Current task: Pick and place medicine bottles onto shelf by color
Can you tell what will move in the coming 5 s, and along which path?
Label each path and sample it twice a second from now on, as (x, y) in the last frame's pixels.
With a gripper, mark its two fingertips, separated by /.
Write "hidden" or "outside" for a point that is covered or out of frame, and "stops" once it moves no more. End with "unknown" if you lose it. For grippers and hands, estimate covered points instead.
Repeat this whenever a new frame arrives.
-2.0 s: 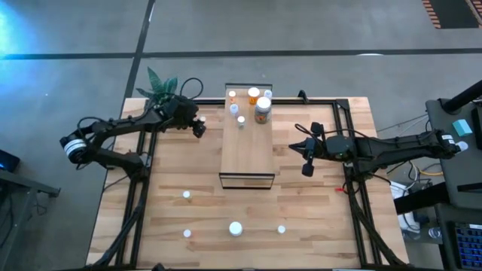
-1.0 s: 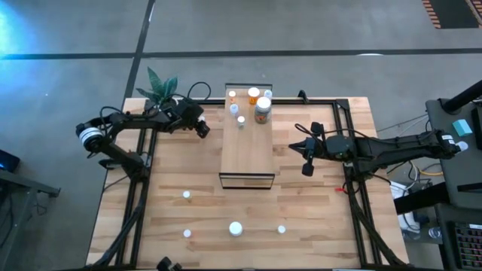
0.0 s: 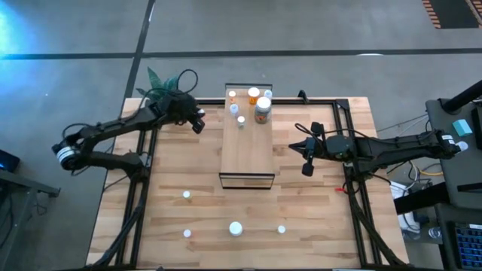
small pink bottle with white cap: (203, 114) (220, 115) (229, 122) stops
robot's left gripper: (201, 110)/(204, 113) (218, 109)/(220, 114) (231, 117)/(232, 121) (228, 119)/(230, 123) (229, 119)/(230, 124) (228, 117)/(230, 126) (229, 113)/(231, 123) (220, 114)/(222, 121) (210, 128)/(210, 129) (199, 132)/(199, 132) (200, 134)/(200, 134)
robot's right gripper: (288, 146)/(288, 146) (288, 146)/(288, 146) (288, 148)/(288, 148) (288, 148)/(288, 148) (288, 148)/(288, 148) (288, 148)/(288, 148) (288, 148)/(288, 148) (288, 144)/(288, 144) (289, 143)/(292, 139) (296, 144)/(303, 137) (306, 149)/(318, 142)

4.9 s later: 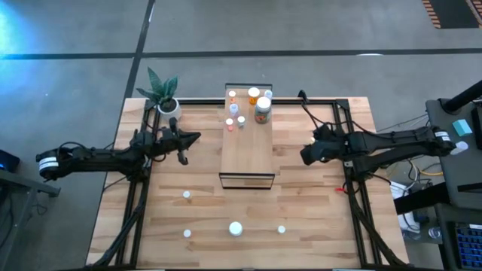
robot's right gripper: (304, 146)/(316, 139) (307, 147)/(321, 143) (305, 141)/(318, 138) (306, 139)/(319, 137) (307, 140)/(315, 139) (308, 140)/(313, 139) (297, 128)/(303, 126) (267, 127)/(271, 122) (256, 129)/(260, 124) (258, 126)/(262, 121) (257, 128)/(263, 118)

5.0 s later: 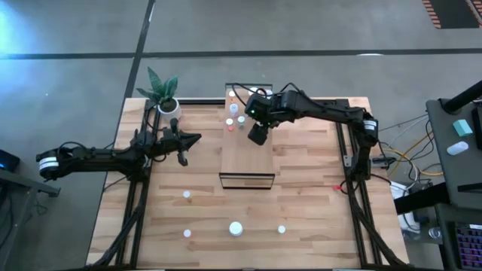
robot's left gripper: (201, 135)/(201, 135) (202, 137)/(202, 137) (211, 145)/(211, 145) (217, 156)/(217, 156) (205, 176)/(205, 176) (189, 209)/(189, 209) (188, 225)/(190, 229) (186, 229)/(190, 241) (185, 227)/(190, 239) (186, 228)/(190, 239) (186, 228)/(187, 233)
robot's right gripper: (257, 128)/(263, 118) (274, 132)/(277, 126) (284, 147)/(284, 146) (292, 148)/(292, 148) stops

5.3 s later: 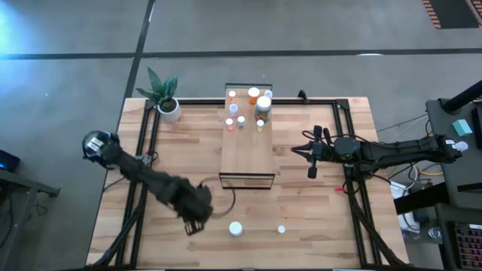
small pink bottle with white cap: hidden hidden (248, 144) (254, 141) stops
robot's left gripper: (194, 209)/(195, 214) (216, 148)/(218, 152) (243, 143)/(243, 148) (253, 135)/(253, 140) (251, 134)/(252, 138) (252, 135)/(253, 139) (247, 141)/(247, 144) (250, 140)/(250, 143) (255, 136)/(257, 145) (254, 133)/(256, 144) (251, 136)/(252, 146)

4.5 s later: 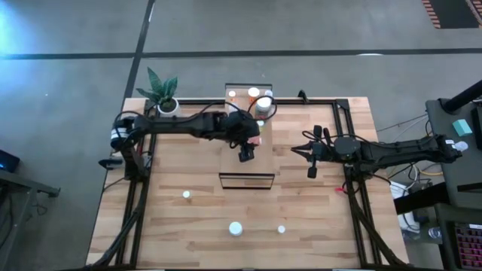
robot's left gripper: (254, 133)/(256, 144) (251, 136)/(252, 146) (250, 138)/(251, 142) (252, 143)/(253, 147) (249, 145)/(250, 149) (250, 145)/(250, 150) (250, 145)/(251, 149) (250, 145)/(251, 150) (251, 145)/(251, 150) (250, 144)/(251, 151) (245, 142)/(246, 153)
robot's right gripper: (291, 149)/(291, 149) (291, 149)/(291, 149) (291, 149)/(291, 149) (288, 148)/(288, 146) (276, 154)/(276, 143) (259, 152)/(260, 138) (246, 152)/(248, 140) (247, 146)/(248, 136) (247, 143)/(248, 139) stops

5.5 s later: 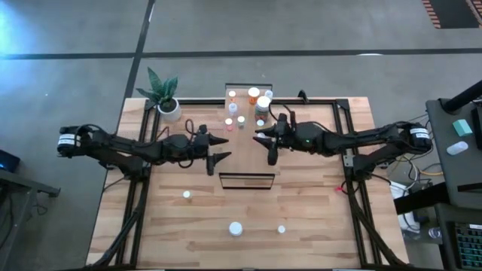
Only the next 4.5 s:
robot's left gripper: (229, 141)/(231, 151) (220, 137)/(222, 147) (218, 135)/(221, 146) (215, 142)/(217, 150) (211, 175)/(211, 175) (186, 195)/(188, 202) (183, 187)/(188, 198) (184, 190)/(188, 200) (186, 190)/(190, 199) (187, 193)/(189, 197)
robot's right gripper: (253, 136)/(255, 131) (256, 135)/(258, 131) (255, 136)/(259, 127) (262, 143)/(265, 131) (276, 166)/(276, 166) (284, 169)/(284, 169) stops

